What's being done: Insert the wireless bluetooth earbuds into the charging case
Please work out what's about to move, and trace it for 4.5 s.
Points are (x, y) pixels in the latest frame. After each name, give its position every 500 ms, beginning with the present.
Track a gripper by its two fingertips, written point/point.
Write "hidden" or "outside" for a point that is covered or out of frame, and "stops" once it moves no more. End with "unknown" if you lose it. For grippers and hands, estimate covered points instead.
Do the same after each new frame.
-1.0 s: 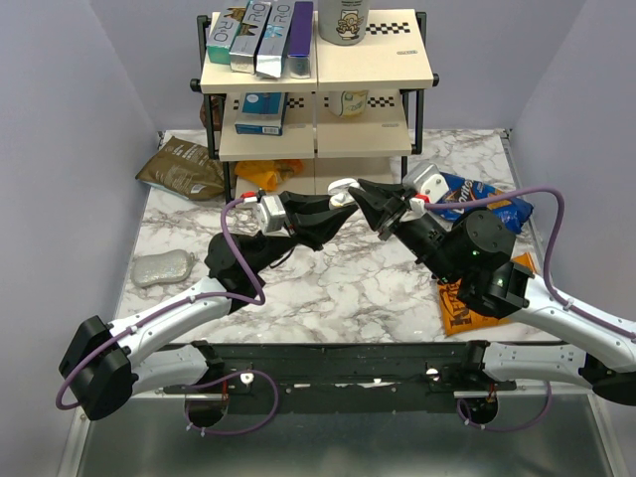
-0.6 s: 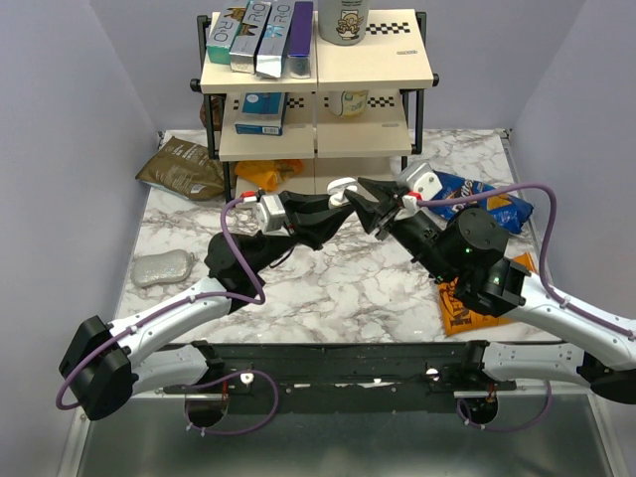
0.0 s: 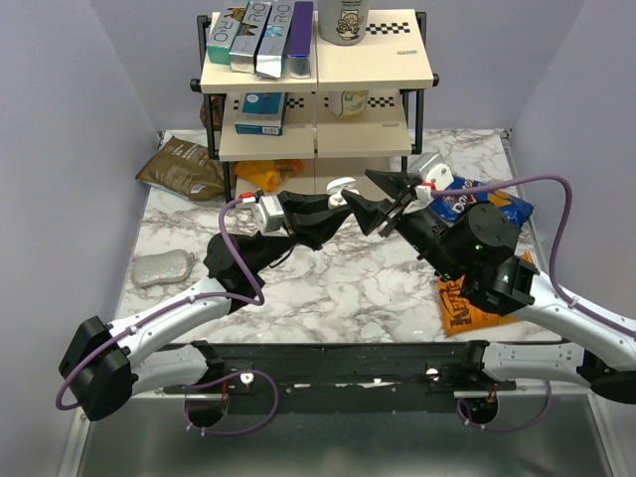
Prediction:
white charging case: (342, 193) (339, 203) (342, 224) (342, 227) (343, 226) (342, 224) hidden hidden hidden (340, 240)
robot's left gripper: (351, 194)/(356, 202) (347, 203)/(351, 212) (349, 227)/(352, 236) (350, 229)/(353, 238) (352, 228)/(355, 238) (351, 225)/(354, 234) (349, 224)/(353, 227) (352, 231)/(357, 231) (341, 240)/(352, 238) (316, 244)/(332, 241)
robot's right gripper: (343, 190)/(365, 171) (382, 163)/(393, 156) (354, 173)/(354, 173) (342, 198)/(342, 198) (340, 206)/(340, 206) (348, 211)/(348, 211) (372, 227)/(385, 221) (379, 245)/(392, 238) stops

